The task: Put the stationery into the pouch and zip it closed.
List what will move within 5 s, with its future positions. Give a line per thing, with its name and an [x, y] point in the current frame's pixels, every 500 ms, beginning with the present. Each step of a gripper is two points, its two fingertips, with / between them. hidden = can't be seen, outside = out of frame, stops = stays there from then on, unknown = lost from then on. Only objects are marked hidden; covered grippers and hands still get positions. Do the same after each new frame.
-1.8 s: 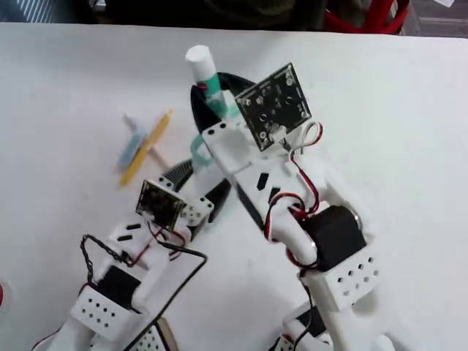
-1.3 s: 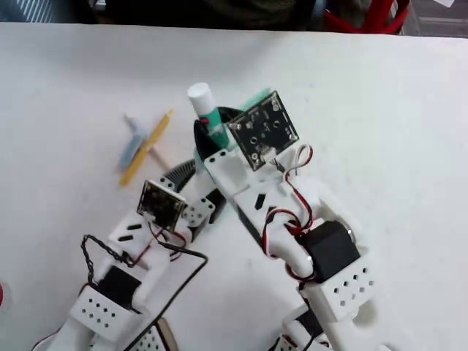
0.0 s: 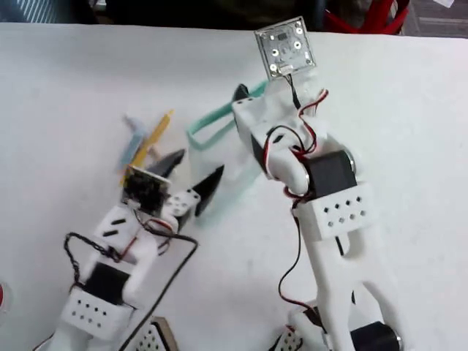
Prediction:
yellow pen: [146, 148] [146, 148] [146, 148] [146, 148] [146, 146] [144, 142] [142, 129] [140, 101] [134, 89] [152, 92] [177, 97]
light blue lead case: [132, 150] hidden hidden hidden [128, 151] [132, 145] hidden hidden [116, 113] [137, 112] [164, 110]
left gripper: [185, 149]/[224, 165] [165, 145]/[202, 161] [146, 140]/[180, 157] [126, 135]/[158, 154] [130, 139]/[154, 151] [132, 137]/[151, 144] [128, 128]/[145, 134] [131, 99]/[150, 104] [110, 96]/[154, 102] [127, 96]/[173, 101] [154, 95]/[195, 99]
right gripper: [240, 85]/[246, 85] [239, 88]/[245, 88] [238, 91]/[244, 91] [238, 94]/[244, 94] [238, 94]/[244, 94] [238, 94]/[244, 94] [238, 94]/[244, 94] [240, 97]/[246, 97] [243, 101]/[249, 101] stops

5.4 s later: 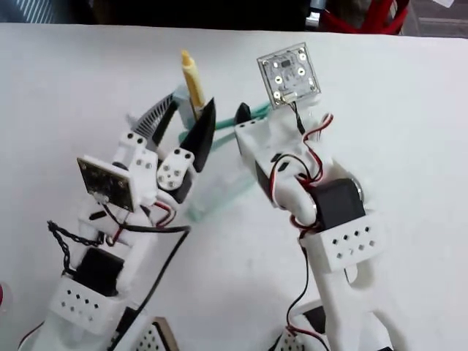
clear pouch with teal trim: [235, 160] [235, 161] [236, 161] [237, 163] [237, 165] [238, 172] [238, 177] [238, 182] [242, 193] [253, 213] [263, 234]
green and white glue stick: [225, 186] [225, 186] [225, 186] hidden hidden hidden hidden hidden hidden hidden [234, 211]
yellow pen: [197, 101] [201, 109] [214, 119] [227, 128] [220, 115] [171, 126] [182, 148] [210, 171] [235, 196] [257, 224] [278, 252]
light blue lead case: [185, 108] [188, 117] [200, 130] [211, 140] [208, 147] hidden hidden hidden [190, 176] stops
grey and red pen: hidden hidden hidden hidden [240, 162] hidden hidden hidden [245, 176] [246, 189] [246, 201]
left gripper: [176, 94]/[214, 97] [179, 102]/[217, 108] [191, 113]/[229, 123] [204, 122]/[241, 136] [192, 130]/[241, 147] [166, 118]/[221, 135] [139, 113]/[194, 125] [112, 110]/[167, 118] [104, 117]/[157, 122] [123, 138]/[171, 143] [143, 159]/[186, 164]
right gripper: [241, 103]/[247, 103] [240, 105]/[246, 105] [243, 106]/[249, 106] [247, 109]/[253, 109] [247, 109]/[253, 109] [249, 107]/[255, 107] [250, 107]/[256, 107] [251, 109]/[257, 109] [261, 108]/[268, 107] [283, 105]/[295, 102] [306, 102]/[322, 97]

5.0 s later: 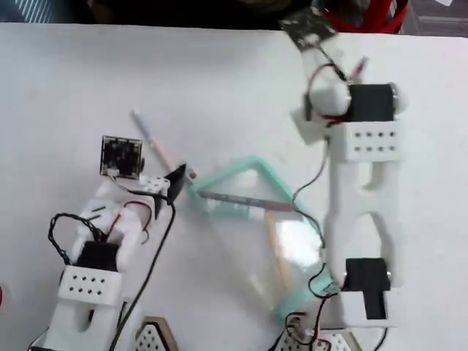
clear pouch with teal trim: [263, 234] [265, 234] [265, 234] [265, 234] [265, 234] [265, 234] [265, 234] [265, 219] [277, 189] [293, 158] [306, 138]
green and white glue stick: [234, 211] [234, 211] [234, 211] [234, 211] [234, 211] [234, 211] [234, 211] [230, 204] [263, 194] [306, 183] [328, 176]
yellow pen: [278, 252] [277, 252] [277, 252] [277, 252] [277, 252] [277, 252] [277, 252] [278, 238] [285, 201] [293, 160] [299, 136]
grey and red pen: [246, 201] [246, 201] [246, 201] [246, 201] [246, 201] [246, 201] [246, 201] [239, 192] hidden hidden hidden
left gripper: [143, 159]/[186, 164] [144, 158]/[187, 163] [145, 156]/[187, 161] [145, 156]/[187, 161] [146, 156]/[185, 161] [146, 159]/[185, 163] [148, 159]/[187, 163] [155, 160]/[195, 167] [180, 159]/[220, 172] [209, 157]/[250, 178] [226, 148]/[267, 170]
right gripper: [306, 102]/[322, 97] [370, 190]/[382, 190] [342, 291]/[351, 290] [322, 274]/[336, 260] [331, 274]/[347, 257] [338, 282]/[355, 260] [335, 278]/[352, 263] [339, 244]/[347, 239] [333, 187]/[340, 183] [325, 127]/[332, 123] [331, 97]/[338, 94]

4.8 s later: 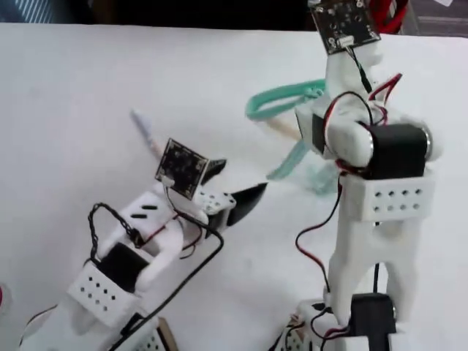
clear pouch with teal trim: [298, 140] [318, 135] [338, 140] [331, 139] [329, 139] [326, 140] [310, 147] [289, 155] [277, 158] [273, 157] [270, 156]
green and white glue stick: [322, 178] [338, 174] [342, 175] [337, 175] [335, 175] [333, 174] hidden hidden hidden hidden hidden
yellow pen: [291, 132] [311, 142] [325, 141] [320, 137] [317, 136] hidden hidden hidden hidden hidden hidden
left gripper: [227, 159]/[268, 183] [224, 132]/[266, 151] [264, 124]/[305, 149] [283, 123]/[322, 147] [296, 122]/[330, 141] [305, 116]/[326, 128] [298, 118]/[313, 123] [277, 122]/[293, 128] [260, 122]/[280, 129] [257, 121]/[276, 127] [253, 120]/[272, 125]
right gripper: [319, 95]/[325, 92] [350, 101]/[356, 98] [355, 106]/[361, 103] [351, 105]/[357, 102] [350, 105]/[356, 102] [349, 100]/[356, 97] [343, 107]/[349, 104] [326, 111]/[332, 108] [313, 110]/[319, 107] [305, 104]/[312, 101] [297, 97]/[304, 94]

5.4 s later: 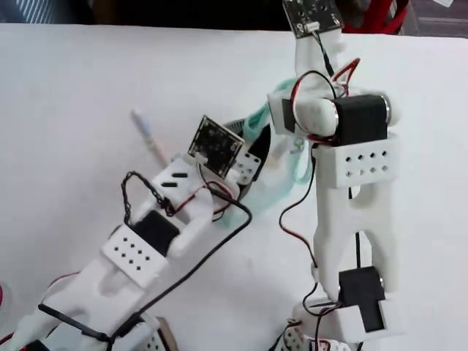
clear pouch with teal trim: [267, 155] [269, 158] [271, 161] [273, 167] stops
yellow pen: [265, 161] [266, 164] [267, 167] [273, 175] [273, 179] stops
light blue lead case: [185, 171] [185, 171] [185, 171] [185, 171] [186, 172] [187, 173] [187, 174] [181, 173] [193, 132] [234, 104] [268, 134]
pink and lavender pen: [154, 144] [154, 144] [154, 144] [154, 144] [154, 144] [154, 144] hidden hidden hidden hidden [165, 139]
left gripper: [250, 119]/[269, 124] [253, 122]/[272, 128] [255, 126]/[276, 132] [174, 143]/[219, 165] [167, 147]/[208, 163] [159, 150]/[196, 161] [168, 158]/[191, 164] [172, 158]/[187, 160] [187, 121]/[204, 123] [226, 97]/[245, 104] [243, 116]/[265, 125]
right gripper: [291, 92]/[298, 89] [296, 92]/[303, 89] [301, 92]/[308, 89] [296, 99]/[303, 97] [299, 106]/[306, 103] [303, 113]/[309, 110] stops

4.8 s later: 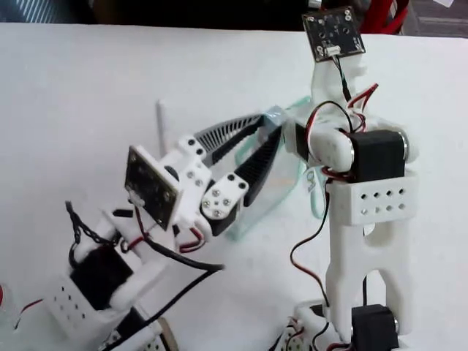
clear pouch with teal trim: [272, 170] [276, 170] [280, 170] [279, 170] [276, 171] [276, 171] [276, 171] [276, 171] [278, 170] stops
light blue lead case: [271, 122] [263, 153] [255, 184] [251, 197] [249, 199] [249, 199] [249, 199] [249, 199] hidden hidden hidden
pink and lavender pen: [165, 139] [165, 139] [165, 139] [165, 139] [164, 138] [165, 119] [186, 91] [218, 91] [242, 91] [266, 91] [280, 91]
left gripper: [264, 115]/[282, 125] [212, 117]/[239, 124] [159, 118]/[196, 123] [139, 119]/[177, 122] [145, 120]/[173, 122] [160, 100]/[175, 101] [180, 77]/[199, 80] [209, 90]/[228, 97] [234, 88]/[252, 96] [259, 87]/[275, 94] [274, 86]/[290, 93]
right gripper: [301, 110]/[308, 108] [308, 110]/[315, 107] [315, 110]/[322, 107] [313, 110]/[320, 107] [308, 111]/[314, 108] [307, 111]/[314, 108] [306, 111]/[312, 108] [306, 111]/[313, 108] [310, 111]/[317, 108] [314, 111]/[320, 108] [316, 110]/[322, 108]

